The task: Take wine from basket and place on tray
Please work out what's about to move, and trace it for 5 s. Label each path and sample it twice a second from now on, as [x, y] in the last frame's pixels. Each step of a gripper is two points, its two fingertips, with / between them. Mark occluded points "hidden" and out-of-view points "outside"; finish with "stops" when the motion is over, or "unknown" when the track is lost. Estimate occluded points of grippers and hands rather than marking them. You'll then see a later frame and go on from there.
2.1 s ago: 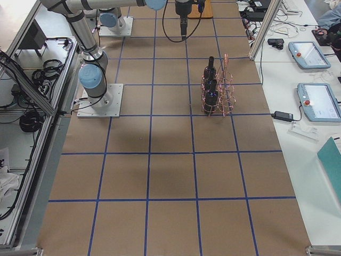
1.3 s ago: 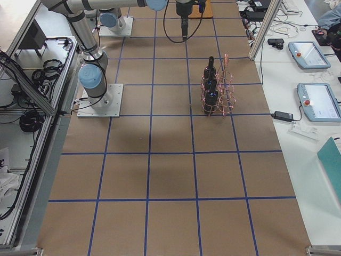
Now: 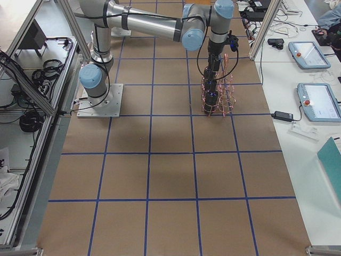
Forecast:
dark wine bottle: [211, 87] [211, 87] [211, 85] [210, 79] [201, 67] [193, 57] [186, 48] [180, 39] [176, 35] [174, 33] [173, 31]
robot's right gripper: [210, 62]/[213, 74] [211, 65]/[214, 77] [212, 70]/[213, 75] [215, 63]/[216, 67] [206, 45]/[207, 49] [190, 38]/[190, 42] [185, 28]/[183, 31] [179, 20]/[178, 23] [175, 17]/[174, 20] [173, 16]/[172, 19] [173, 15]/[170, 19]

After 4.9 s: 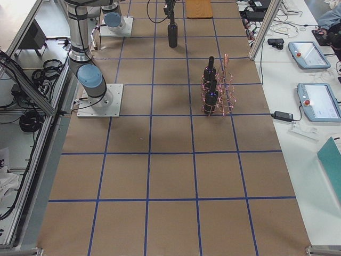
robot's left gripper: outside outside outside outside outside/[177, 4] [175, 6]/[175, 13] [176, 11]/[175, 18] [177, 14]/[176, 21] [176, 16]/[176, 21] [177, 18]/[177, 19] [178, 18]/[178, 18]
robot's right gripper: [172, 16]/[170, 19] [175, 9]/[171, 18] [176, 11]/[174, 20] [179, 16]/[179, 26] [181, 20]/[182, 30] [181, 20]/[182, 30] [181, 21]/[182, 30] [181, 20]/[182, 30] [184, 21]/[185, 31] stops

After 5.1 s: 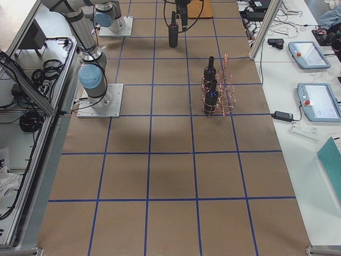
dark wine bottle: [173, 31] [173, 31] [173, 31] [173, 31] [176, 28] [184, 18] [189, 11] [193, 5] [196, 1] stops
robot's left gripper: [178, 18]/[178, 19] [178, 15]/[177, 20] [176, 14]/[175, 21] [175, 15]/[174, 21] [175, 18]/[174, 20] [183, 6]/[183, 8] outside outside outside outside outside

